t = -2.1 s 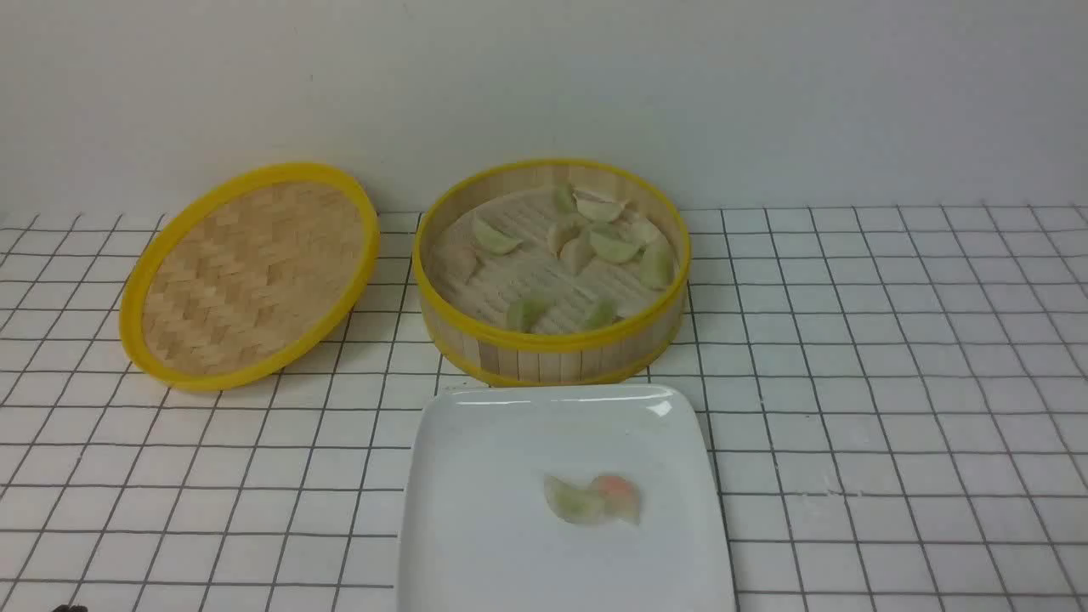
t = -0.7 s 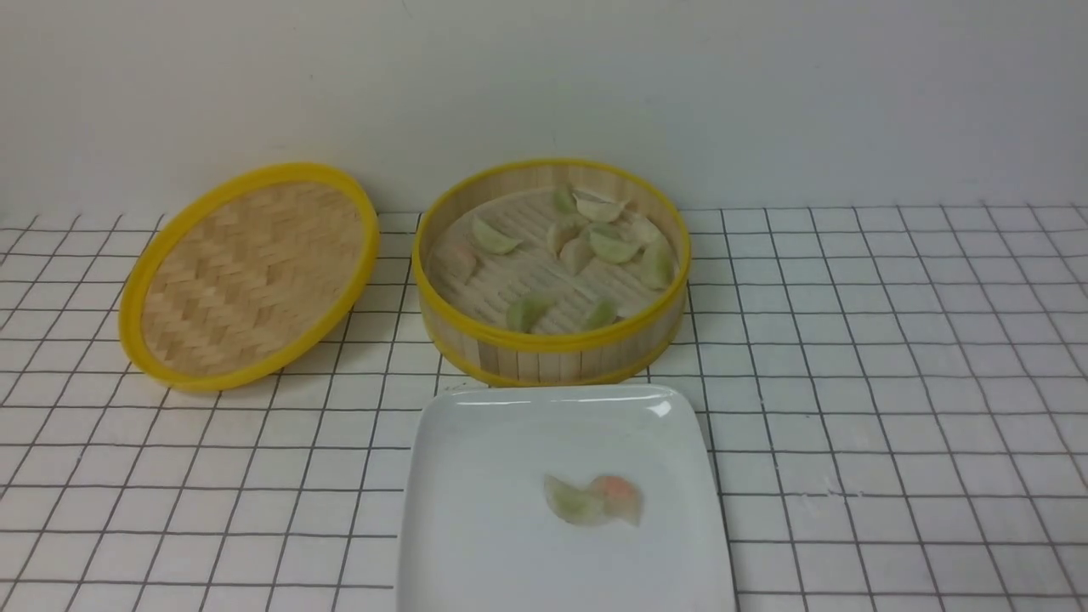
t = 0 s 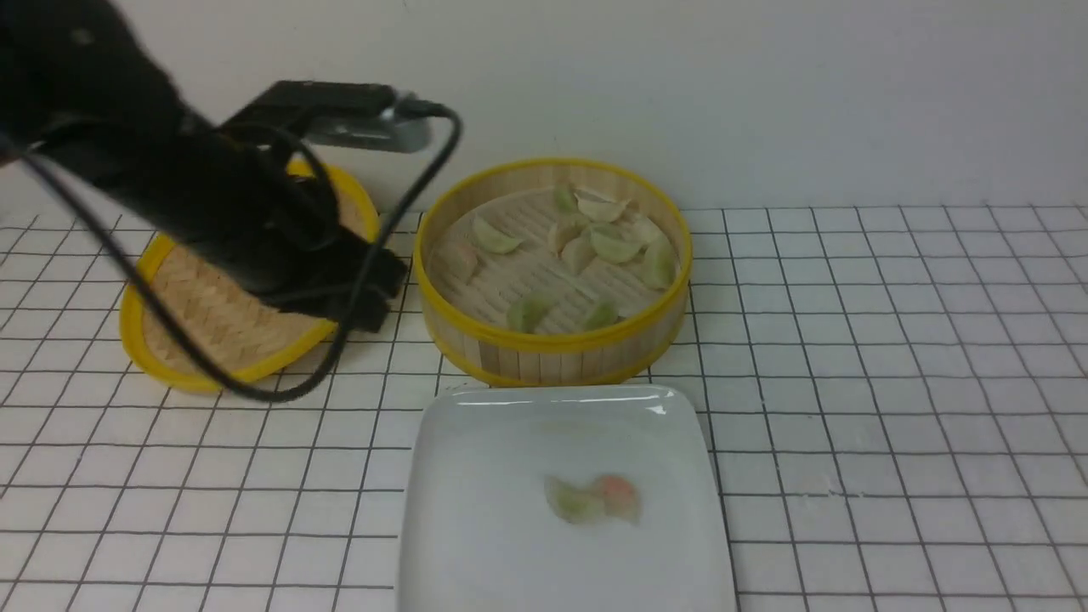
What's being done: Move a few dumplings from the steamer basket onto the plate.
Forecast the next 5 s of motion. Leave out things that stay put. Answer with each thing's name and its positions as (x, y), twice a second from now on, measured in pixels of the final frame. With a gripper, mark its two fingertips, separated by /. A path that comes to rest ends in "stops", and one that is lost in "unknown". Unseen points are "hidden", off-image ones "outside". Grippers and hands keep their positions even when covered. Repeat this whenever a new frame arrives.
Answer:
green dumpling: (527, 313) (527, 313) (527, 313) (527, 313) (462, 343) (476, 442) (522, 496) (529, 503) stops
green dumpling: (598, 316) (598, 316) (598, 316) (598, 316) (598, 316) (598, 316) (598, 316) (598, 316) (598, 316) (588, 296) hidden
robot's left gripper: (387, 315)/(387, 315) (525, 253)/(525, 253) (515, 280)/(548, 295) (541, 299)/(552, 304) (484, 279)/(494, 283) (490, 474)/(514, 492) (400, 408)/(410, 415) (238, 453)/(238, 453) (217, 486)/(217, 486) (207, 488)/(207, 488) (206, 488)/(206, 488)
robot's right gripper: outside outside outside outside (1079, 430)/(1082, 430) (971, 360)/(979, 360) (747, 179)/(779, 175) (571, 274)/(611, 261) (572, 326)/(612, 315) (568, 278)/(597, 272) (617, 296)/(617, 296)

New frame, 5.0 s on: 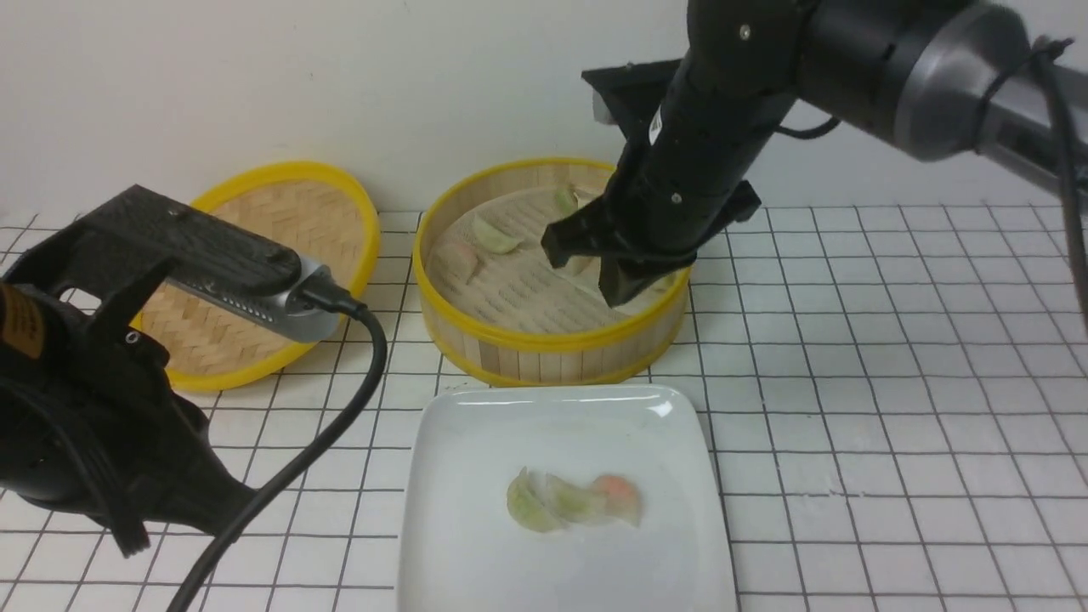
green dumpling: hidden hidden hidden hidden hidden (639, 390) (647, 448) (634, 449) stops
robot's left gripper: (206, 488)/(206, 488) (206, 488)/(206, 488) (206, 488)/(206, 488) (206, 488)/(206, 488) (206, 488)/(206, 488) (191, 481)/(191, 481) (185, 478)/(185, 478) (88, 406)/(88, 406) (12, 426)/(12, 426) outside outside
robot's right gripper: (616, 290)/(616, 290) (545, 277)/(585, 265) (544, 347)/(592, 335) (587, 310)/(588, 309) (586, 222)/(587, 222) (621, 380)/(623, 380) (607, 366)/(652, 349) (925, 269)/(925, 269) outside outside outside

